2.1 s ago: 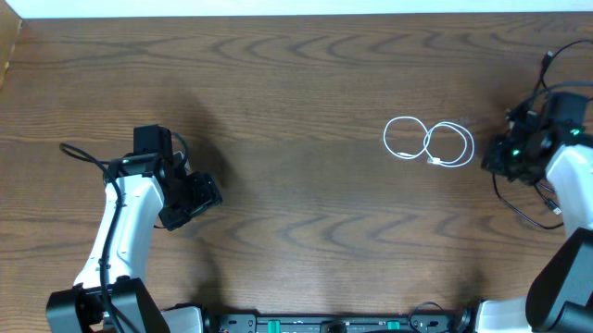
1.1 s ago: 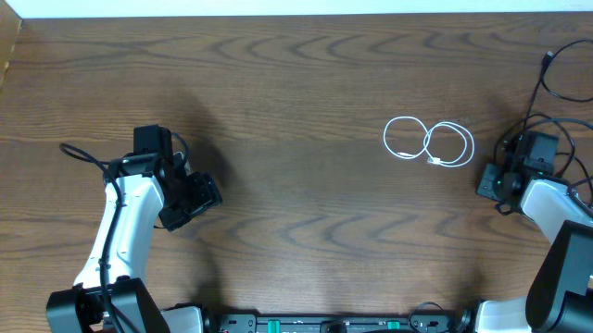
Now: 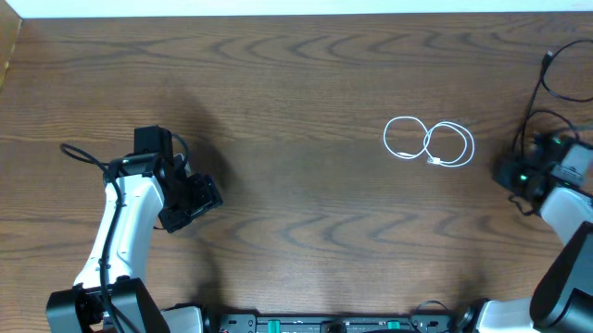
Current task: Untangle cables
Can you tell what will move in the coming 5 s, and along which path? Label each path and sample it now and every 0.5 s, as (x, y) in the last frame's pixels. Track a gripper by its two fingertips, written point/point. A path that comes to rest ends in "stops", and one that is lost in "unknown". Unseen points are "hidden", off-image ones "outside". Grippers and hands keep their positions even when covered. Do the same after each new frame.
white cable: (431, 142) (431, 142) (431, 142) (431, 142) (430, 143) (428, 145) (422, 151) stops
robot's left gripper: (192, 218)/(219, 202) (192, 218)/(219, 202) (191, 215)/(219, 199) (207, 204)/(236, 193) (235, 203)/(266, 198) stops
robot's right gripper: (491, 160)/(501, 165) (447, 148)/(459, 150) (417, 137)/(444, 138) (416, 136)/(443, 143) (423, 134)/(431, 137) (425, 144)/(425, 144) (416, 149)/(416, 149) (389, 134)/(393, 133) (399, 143)/(410, 143) (406, 153)/(416, 154) (409, 150)/(420, 151)

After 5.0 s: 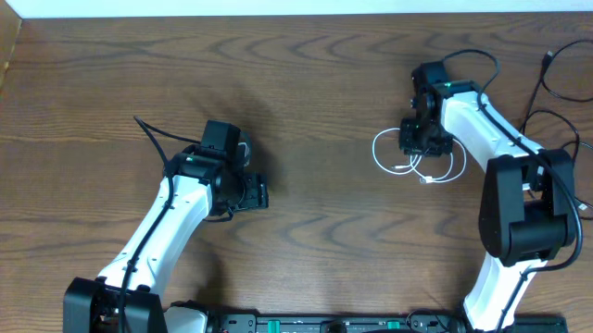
white cable: (421, 155) (421, 155) (416, 156) (416, 156) (417, 158) (419, 159) (397, 123) (372, 103) (351, 119) (335, 131) (335, 131)
robot's right gripper: (409, 150)/(420, 151) (425, 148)/(436, 151) (414, 153)/(423, 155) (418, 132)/(428, 135) (406, 149)/(415, 151) (413, 156)/(413, 156) (411, 111)/(411, 111) (402, 62)/(402, 62) (454, 72)/(462, 72) (400, 106)/(424, 105) (340, 124)/(361, 118)

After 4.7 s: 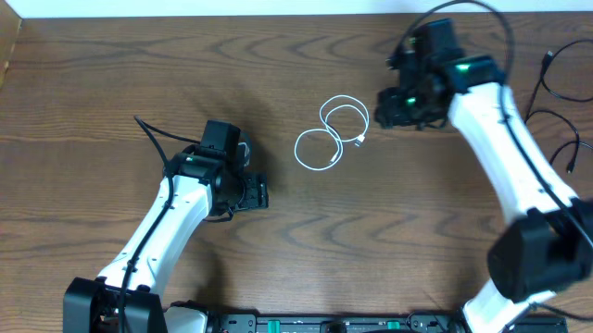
white cable: (335, 131) (335, 132) (335, 135) (344, 130) (360, 117) (359, 117) (359, 117) (358, 116) (358, 117) (375, 113) (449, 75)
robot's right gripper: (372, 117)/(396, 114) (329, 128)/(346, 123) (330, 131)/(330, 131) (347, 116)/(347, 116) (484, 41)/(484, 41) (445, 86)/(462, 87) (364, 113)/(383, 103) (354, 113)/(372, 102) (353, 112)/(358, 110) (364, 127)/(364, 127) (482, 44)/(482, 44)

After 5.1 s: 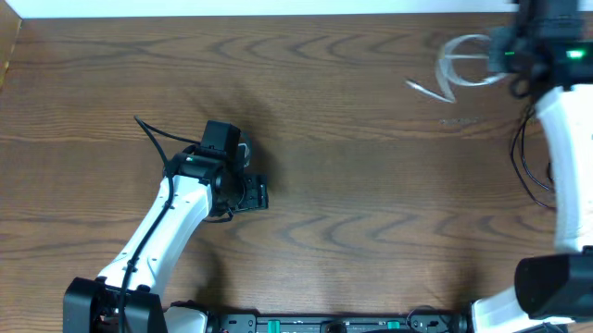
white cable: (463, 68) (545, 105) (524, 128) stops
robot's left gripper: (236, 203)/(267, 199) (236, 203)/(267, 199) (236, 204)/(267, 199) (236, 176)/(270, 173) (210, 193)/(249, 187) (193, 195)/(241, 191) (180, 205)/(232, 205) stops
robot's right gripper: (519, 46)/(519, 46) outside (561, 78)/outside (452, 87)/(495, 92) (414, 137)/(462, 131) (426, 179)/(476, 171) (444, 207)/(501, 195) (444, 208)/(501, 195) (448, 191)/(508, 178) (455, 169)/(521, 153) (442, 180)/(502, 166)

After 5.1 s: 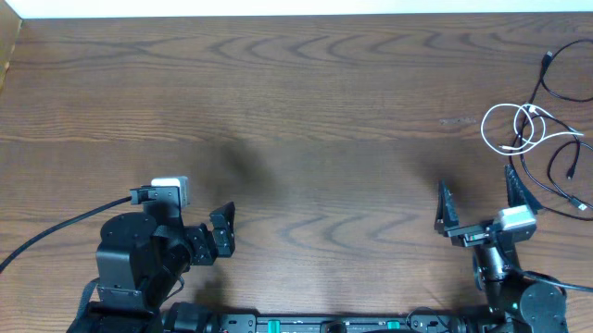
robot's left gripper: (180, 205)/(232, 206) (180, 205)/(232, 206) (180, 205)/(232, 206) (180, 205)/(232, 206) (180, 205)/(232, 206) (180, 205)/(232, 206) (180, 209)/(232, 210) (175, 207)/(226, 208) (179, 187)/(228, 191) (164, 185)/(214, 181) (165, 191)/(214, 186)
robot's right gripper: (441, 181)/(500, 168) (426, 187)/(481, 172) (421, 194)/(472, 179) stops

